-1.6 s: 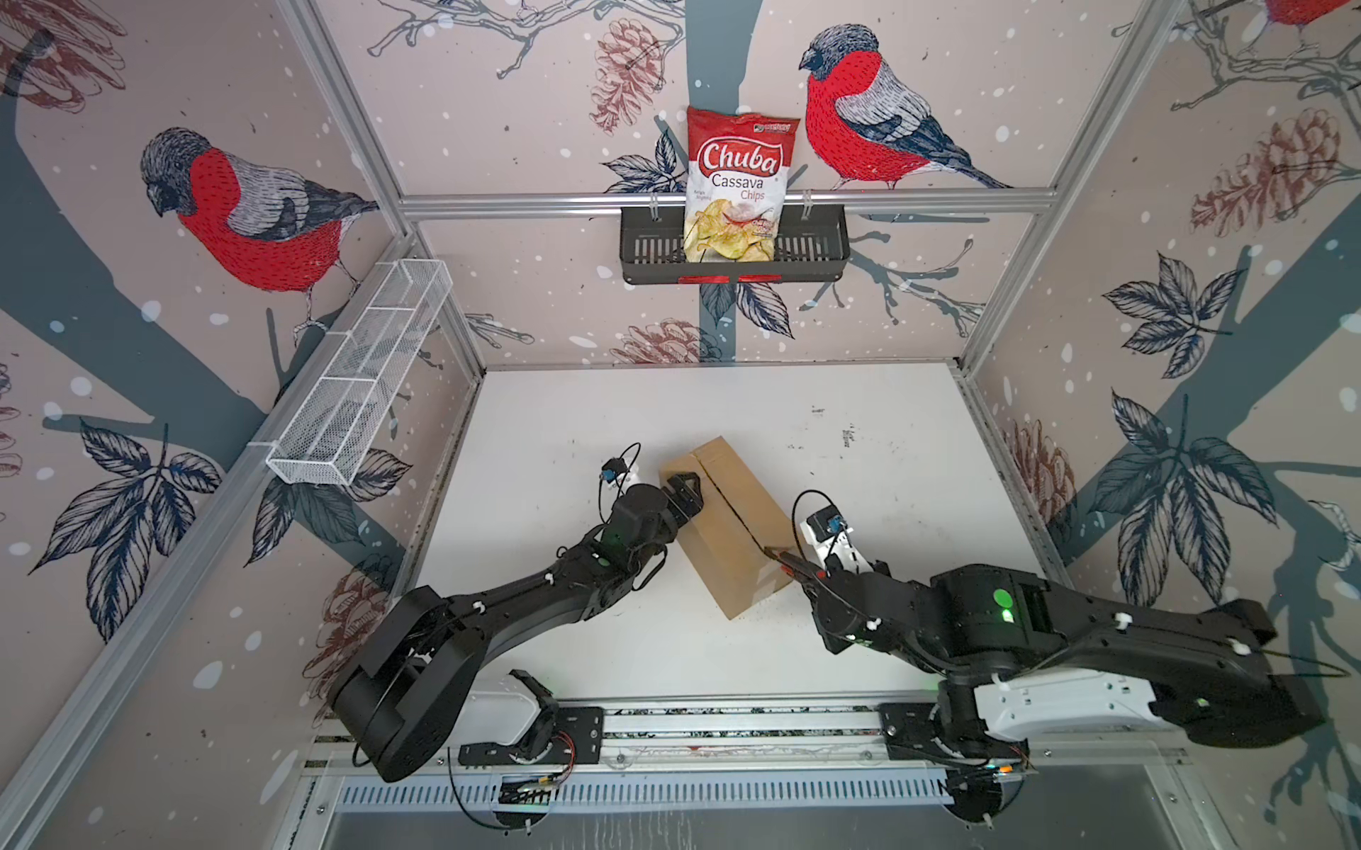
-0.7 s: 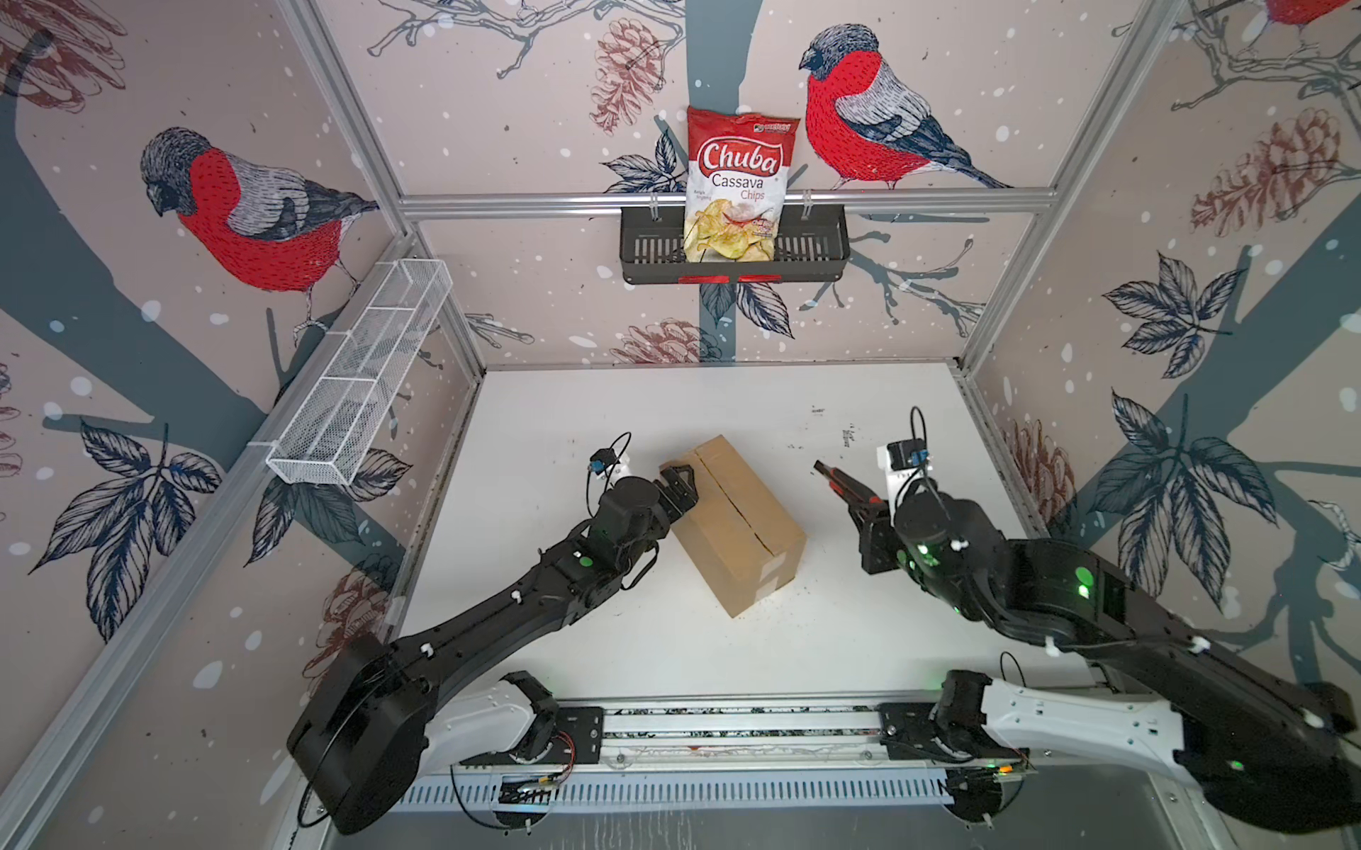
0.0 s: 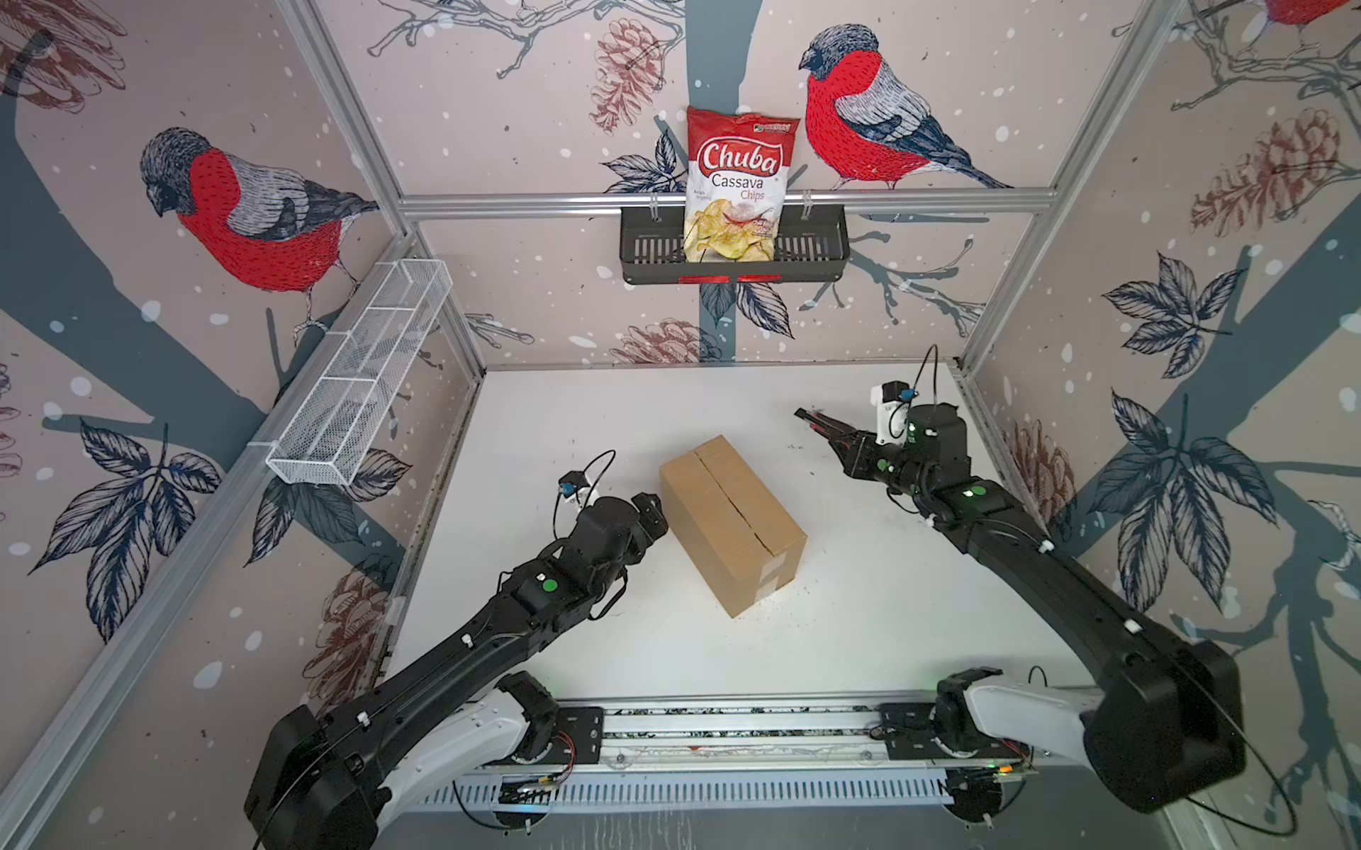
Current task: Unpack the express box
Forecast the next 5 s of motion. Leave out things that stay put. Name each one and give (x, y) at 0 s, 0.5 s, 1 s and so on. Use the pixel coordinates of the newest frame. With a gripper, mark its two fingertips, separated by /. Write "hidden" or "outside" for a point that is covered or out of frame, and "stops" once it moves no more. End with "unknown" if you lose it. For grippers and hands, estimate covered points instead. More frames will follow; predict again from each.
red and black utility knife: (834, 429) (829, 442) (824, 456) (822, 467) (827, 475) (831, 487) (830, 499) stops
robot's left gripper: (616, 525)/(657, 499) (614, 524)/(655, 498) (609, 521)/(650, 494) (610, 523)/(651, 495) (612, 522)/(653, 495) (612, 523)/(653, 496) (612, 523)/(653, 496) (619, 517)/(660, 492) (631, 500)/(673, 476) (640, 484)/(684, 464) (633, 483)/(678, 464)
robot's right gripper: (832, 439)/(837, 440) (822, 448)/(825, 449) (821, 463)/(823, 465) (826, 475)/(828, 477) (830, 482)/(832, 485) (835, 491)/(842, 499) (842, 504)/(851, 516) (853, 514)/(866, 528) (857, 504)/(880, 515) (823, 495)/(856, 497) (813, 503)/(846, 500)

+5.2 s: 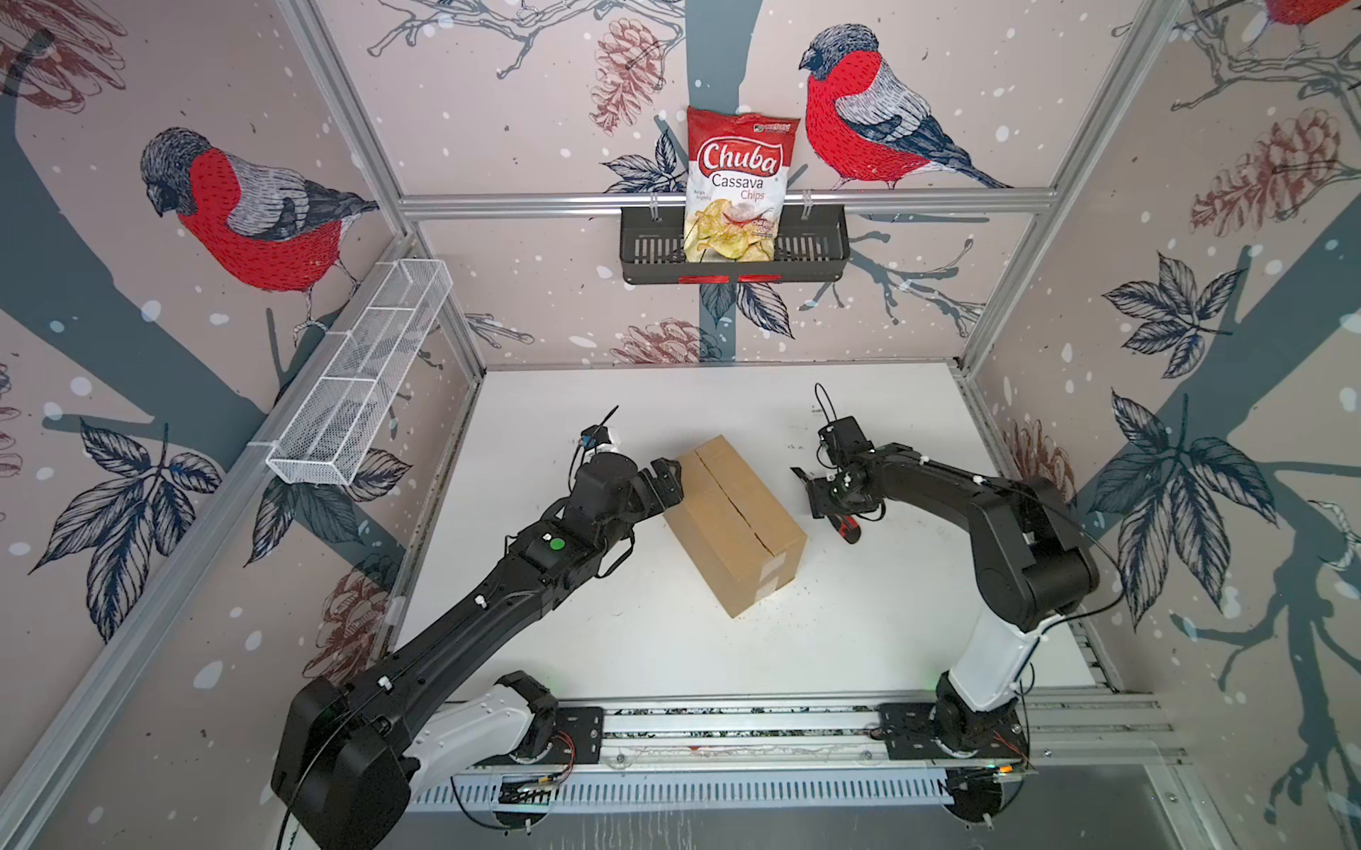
red and black utility knife: (827, 506) (824, 506) (824, 504) (834, 484) (834, 461) (829, 444) stops
robot's left gripper: (633, 484)/(678, 465) (639, 483)/(684, 465) (646, 479)/(690, 462) (667, 463)/(712, 450) (725, 440)/(769, 432) (781, 436)/(820, 432) (804, 433)/(833, 429) (817, 430)/(828, 428) (825, 429)/(831, 427) stops
robot's right gripper: (813, 507)/(845, 503) (816, 520)/(842, 516) (819, 519)/(836, 517) (828, 498)/(846, 497) (835, 462)/(853, 461) (824, 461)/(841, 459) (815, 464)/(832, 461) (813, 465)/(829, 461) (814, 466)/(830, 463) (808, 462)/(833, 458) (807, 456)/(830, 452)

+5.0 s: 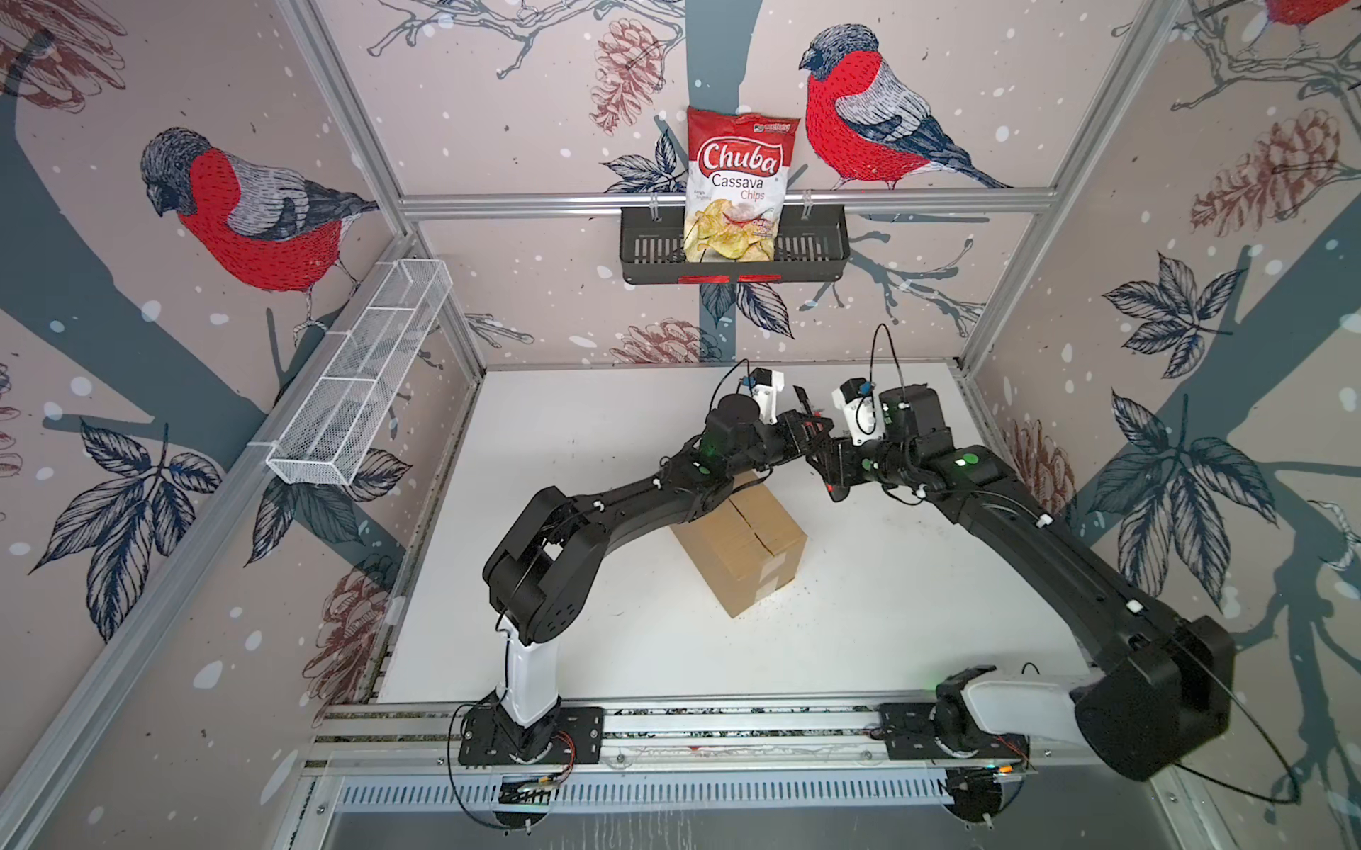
red and black utility knife: (821, 446) (821, 446) (829, 456) (843, 475) (840, 496) (807, 494) (778, 482) (748, 470) (794, 504) (834, 561) (831, 589)
robot's left gripper: (830, 427)/(834, 425) (829, 428)/(833, 426) (812, 437)/(831, 429) (751, 470)/(778, 463) (664, 523)/(692, 514) (658, 558)/(679, 550) (663, 552)/(683, 543) (653, 551)/(674, 541) (647, 538)/(669, 527) (653, 532)/(678, 521) (645, 533)/(680, 516)
robot's right gripper: (807, 456)/(830, 452) (807, 456)/(819, 454) (809, 465)/(824, 463) (830, 479)/(847, 480) (836, 521)/(854, 522) (788, 509)/(804, 505) (755, 507)/(770, 501) (730, 483)/(744, 477) (803, 501)/(820, 497) (825, 568)/(844, 563) (820, 595)/(839, 589)

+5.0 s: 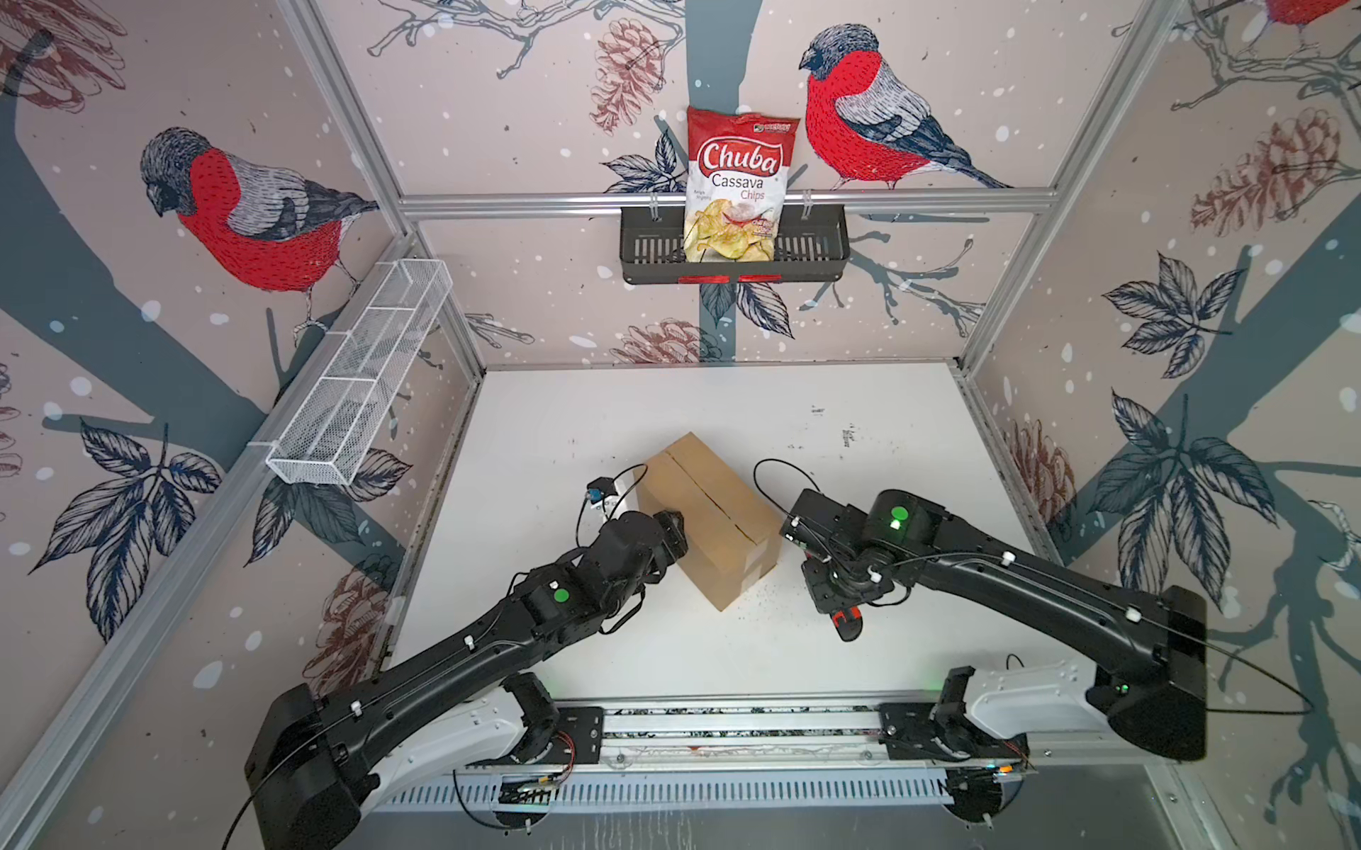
red and black utility knife: (831, 589) (825, 595) (820, 600) (819, 601) (817, 601) (816, 602) (813, 603) (811, 603) stops
robot's left gripper: (645, 533)/(680, 516) (646, 531)/(690, 511) (655, 531)/(698, 511) (663, 531)/(707, 512) (665, 531)/(708, 513) (667, 532)/(710, 513) stops
robot's right gripper: (820, 595)/(839, 589) (813, 605)/(832, 599) (807, 606)/(827, 600) (806, 608)/(826, 602) (805, 610)/(824, 603) (802, 611)/(822, 604) (800, 611)/(819, 604) (798, 611)/(818, 604) stops

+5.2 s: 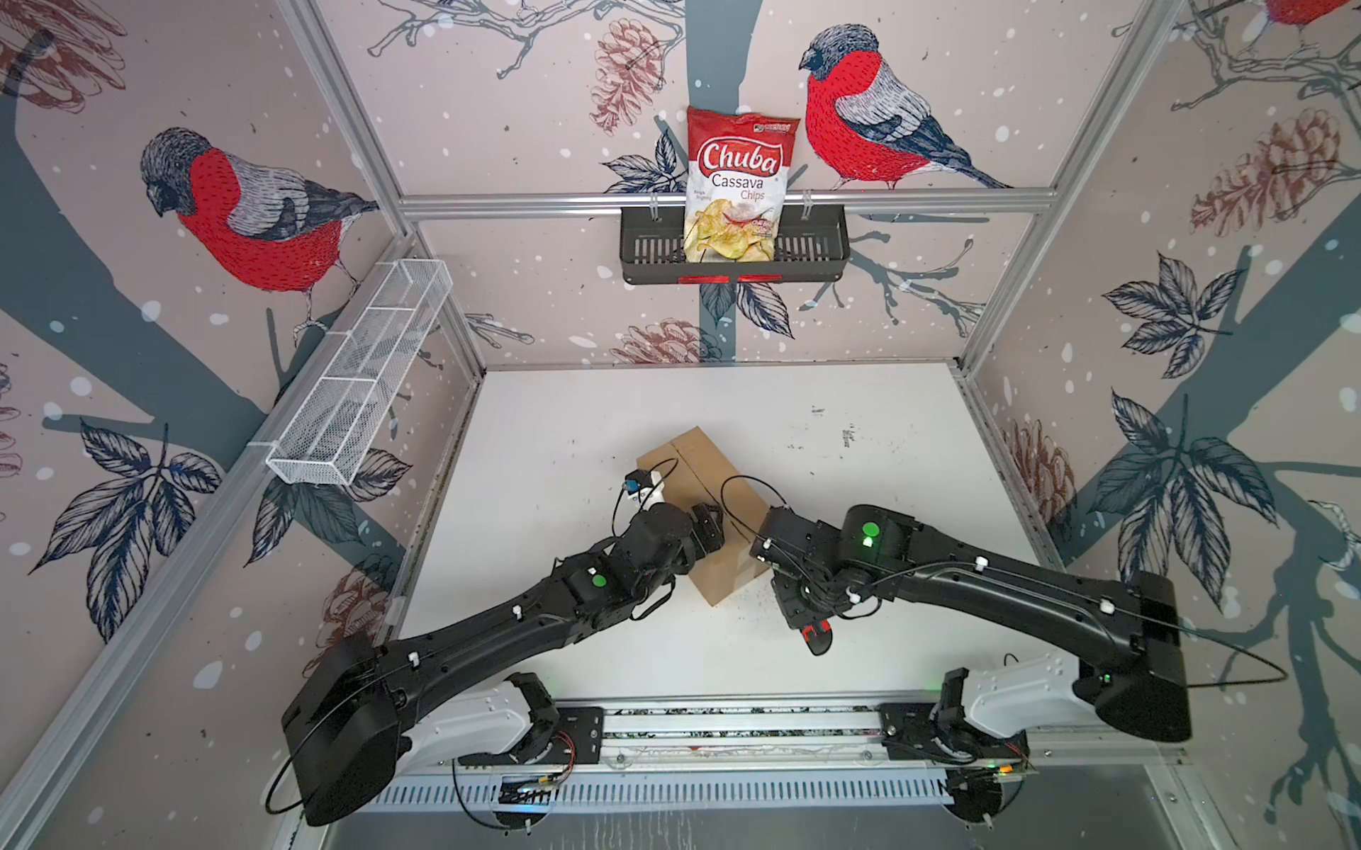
brown cardboard box: (708, 514) (710, 510) (716, 503) (725, 499) stops
robot's left gripper: (678, 528)/(720, 511) (682, 530)/(722, 514) (690, 532)/(721, 519) (709, 532)/(723, 526) (708, 534)/(730, 526) (710, 533)/(732, 525) (708, 533)/(735, 523) (705, 527)/(720, 520) (701, 537)/(704, 535) (711, 537)/(714, 536) (714, 537)/(716, 536)

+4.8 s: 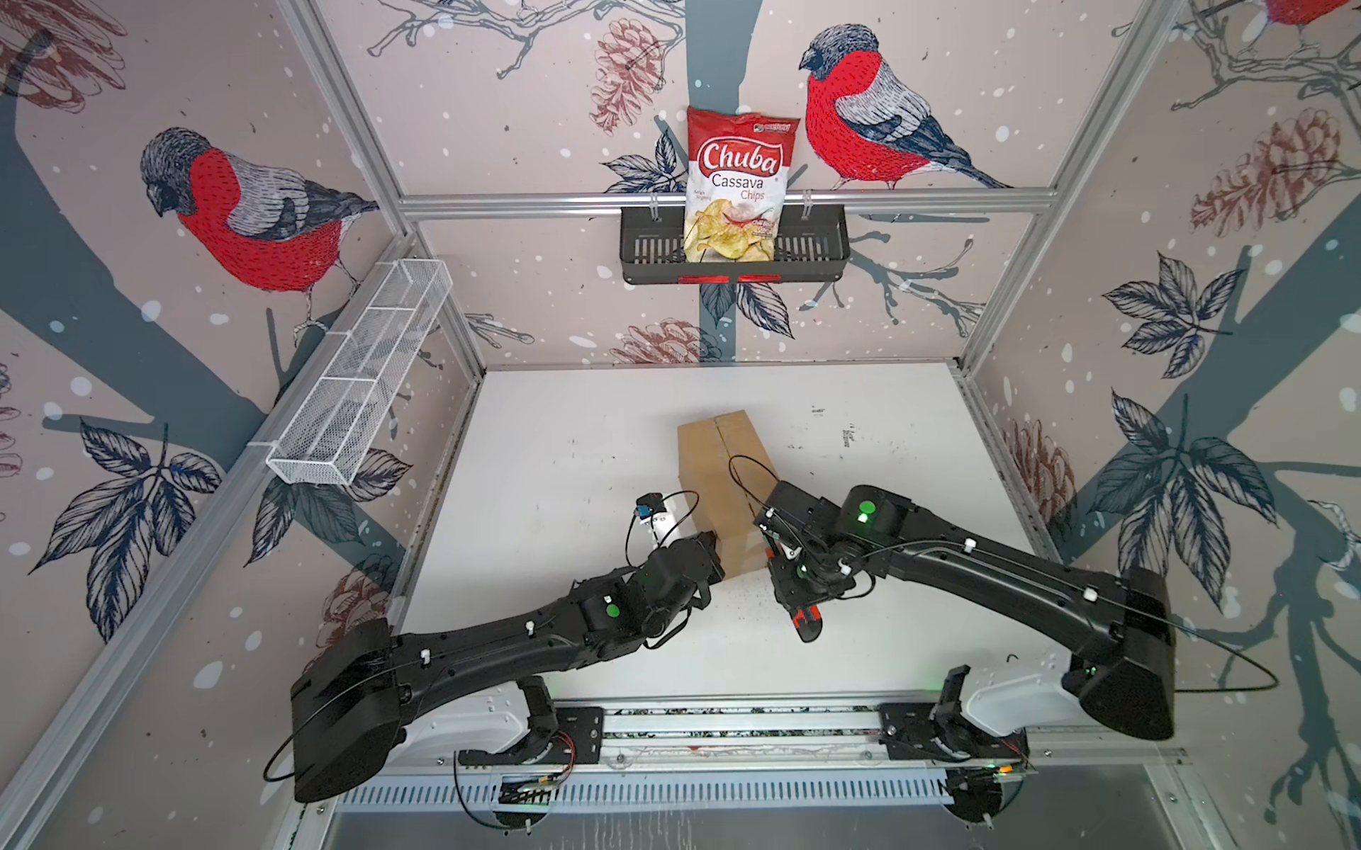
brown cardboard box: (732, 495) (734, 495) (737, 495) (741, 495) (749, 497) (751, 497) (753, 497) (756, 503) (759, 508) stops
red and black utility knife: (789, 586) (789, 589) (789, 590) (789, 590) (787, 593) (783, 595) (780, 595) (788, 603) (796, 612) (803, 620) (812, 632)
robot's left gripper: (712, 537)/(715, 536) (715, 538)/(718, 537) (715, 539)/(718, 538) (716, 539)/(718, 538) (717, 539)/(720, 538) (722, 539)/(724, 538) (724, 539)/(727, 538) (719, 539)/(732, 534) (719, 542)/(751, 532) (724, 541)/(759, 530) (719, 528)/(751, 515)
robot's right gripper: (779, 599)/(798, 593) (778, 600)/(797, 594) (777, 601)/(796, 595) (777, 601)/(796, 595) (778, 606)/(797, 600) (771, 607)/(790, 601) (767, 608)/(785, 601) (772, 614)/(790, 607) (781, 624)/(799, 617) (789, 631)/(808, 625) (798, 643)/(817, 637)

